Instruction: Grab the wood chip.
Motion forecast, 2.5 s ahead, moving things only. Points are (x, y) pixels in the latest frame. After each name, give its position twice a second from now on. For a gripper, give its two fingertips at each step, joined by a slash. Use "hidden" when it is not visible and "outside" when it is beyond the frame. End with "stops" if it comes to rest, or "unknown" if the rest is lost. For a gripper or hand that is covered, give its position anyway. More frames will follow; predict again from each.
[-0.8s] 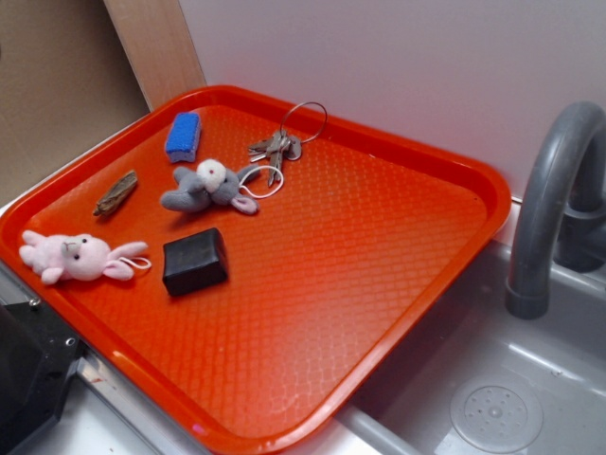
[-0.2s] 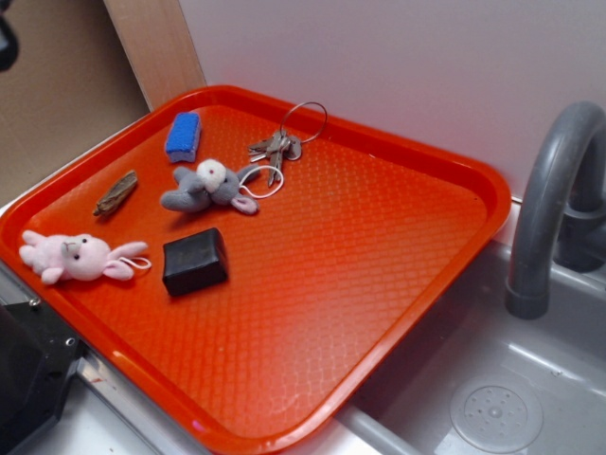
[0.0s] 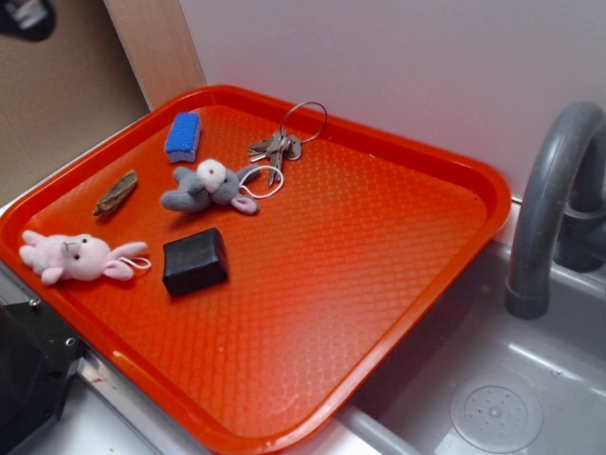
robot's right gripper: outside/(34, 33) (13, 29)/(78, 33) (27, 97)/(86, 107) (66, 157)/(119, 168) (86, 179)/(138, 194) (108, 189)/(136, 197)

